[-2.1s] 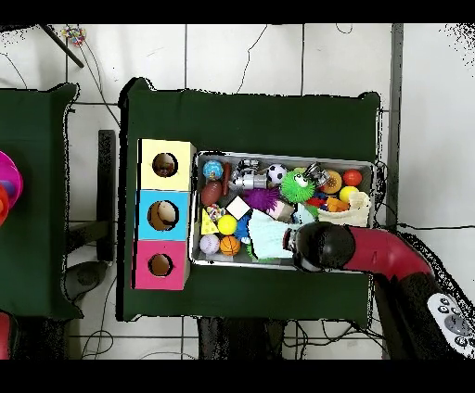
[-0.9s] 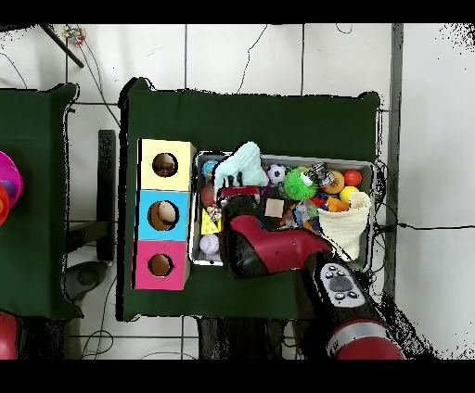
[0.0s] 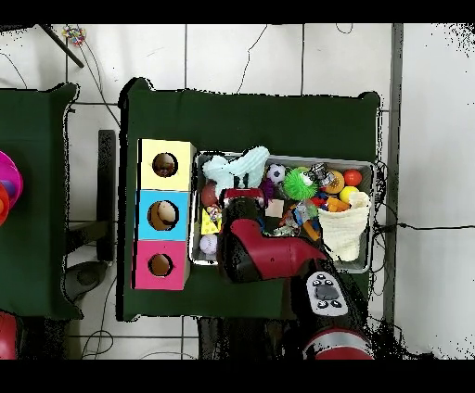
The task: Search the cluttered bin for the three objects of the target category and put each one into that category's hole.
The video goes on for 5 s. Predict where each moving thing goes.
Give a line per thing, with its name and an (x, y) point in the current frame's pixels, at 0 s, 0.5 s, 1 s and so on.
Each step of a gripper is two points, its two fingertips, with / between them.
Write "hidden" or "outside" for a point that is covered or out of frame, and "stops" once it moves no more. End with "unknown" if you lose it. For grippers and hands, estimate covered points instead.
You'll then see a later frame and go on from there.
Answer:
light blue cloth: (236, 171) (251, 174) (283, 172) (305, 191) (282, 205) (271, 198) (269, 195) stops
gripper: (244, 173)/(245, 173) (259, 172)/(261, 172) (292, 174)/(293, 174) (312, 198)/(314, 198) (286, 212)/(291, 211) (273, 213)/(290, 211) (257, 209)/(274, 206) (244, 210)/(261, 207) (252, 221)/(267, 219) (252, 211)/(268, 209) (258, 200)/(273, 198)

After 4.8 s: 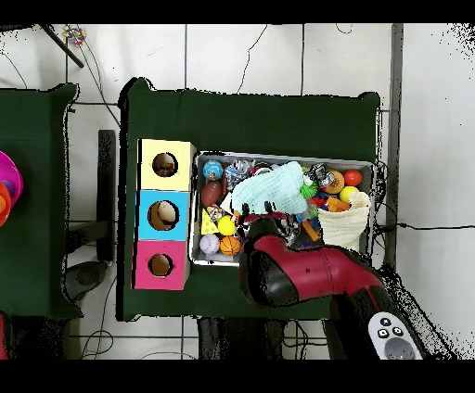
light blue cloth: (269, 194) (269, 194) (267, 194) (266, 194) (266, 194) (267, 195) (266, 194) (266, 195) (264, 197) (260, 211) (248, 218)
gripper: (253, 204)/(269, 202) (264, 201)/(280, 199) (281, 195)/(297, 194) (285, 192)/(300, 191) (284, 195)/(298, 194) (282, 199)/(297, 198) (284, 195)/(298, 194) (292, 193)/(292, 193) (288, 193)/(288, 193) (270, 215)/(270, 215) (256, 230)/(256, 230)

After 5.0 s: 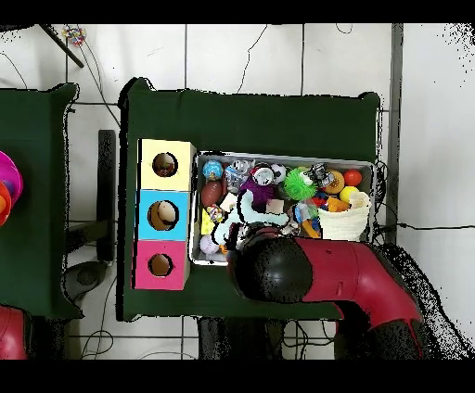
light blue cloth: (248, 218) (249, 218) (247, 216) (242, 197) (234, 182) (266, 177) (324, 176) (365, 177) (367, 177) (359, 182) (352, 189)
multicolored woven ball: hidden hidden hidden hidden (252, 180) (292, 174) (356, 174) (400, 179) (401, 181) (390, 188) (380, 197)
gripper: (256, 230)/(256, 230) (259, 229)/(259, 229) (260, 225)/(260, 225) (253, 202)/(253, 202) (238, 193)/(238, 193) (275, 182)/(275, 182) (341, 181)/(341, 181) (401, 184)/(401, 184) (385, 181)/(385, 181) (379, 190)/(379, 190) (369, 198)/(369, 198)

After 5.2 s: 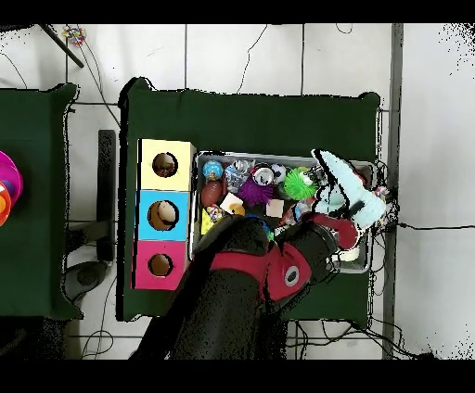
light blue cloth: (348, 191) (336, 197) (318, 203) (306, 212) (300, 216) (297, 218) (295, 217) (294, 216) (293, 213) stops
multicolored woven ball: (375, 201) (360, 209) (342, 218) (330, 228) (320, 236) (313, 240) (306, 242) (299, 244) (296, 242) (292, 237) hidden
gripper: (366, 201)/(366, 201) (350, 209)/(350, 209) (332, 214)/(332, 214) (317, 222)/(317, 222) (305, 227)/(305, 227) (297, 230)/(297, 230) (291, 229)/(303, 234) (286, 228)/(298, 234) (291, 224)/(304, 232) (281, 209)/(294, 217) (253, 190)/(268, 197)

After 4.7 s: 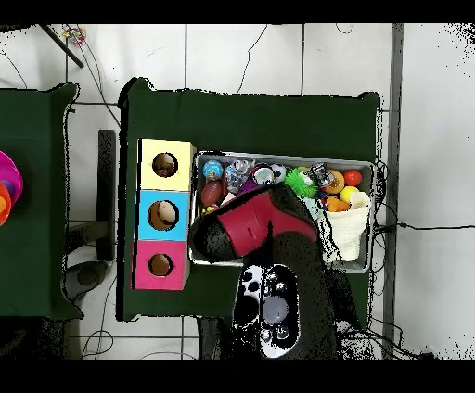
gripper: (270, 198)/(284, 205) (240, 189)/(254, 196) (206, 198)/(221, 204) (202, 198)/(217, 204) (218, 193)/(234, 198) (233, 192)/(248, 198) (241, 193)/(256, 197) (232, 176)/(247, 179) (231, 167)/(246, 170) (261, 172)/(277, 177) (275, 173)/(290, 179)

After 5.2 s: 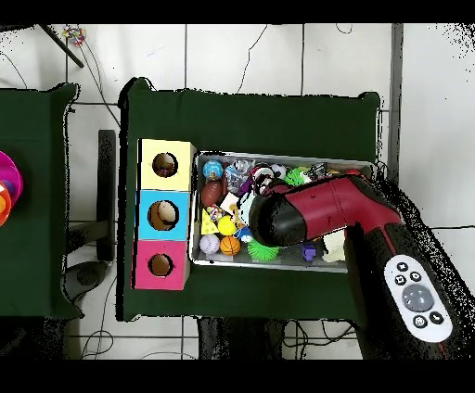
light blue cloth: (272, 210) (272, 209) (272, 209) (270, 210) (261, 213) (251, 215) (251, 214) (251, 211) stops
gripper: (273, 179)/(288, 184) (265, 197)/(279, 201) (264, 212)/(278, 215) (262, 220)/(276, 223) (240, 222)/(254, 223) (231, 216)/(244, 218) (235, 213)/(249, 215) (251, 204)/(266, 207) (258, 204)/(273, 209) (252, 213)/(267, 216) (261, 226)/(276, 228)

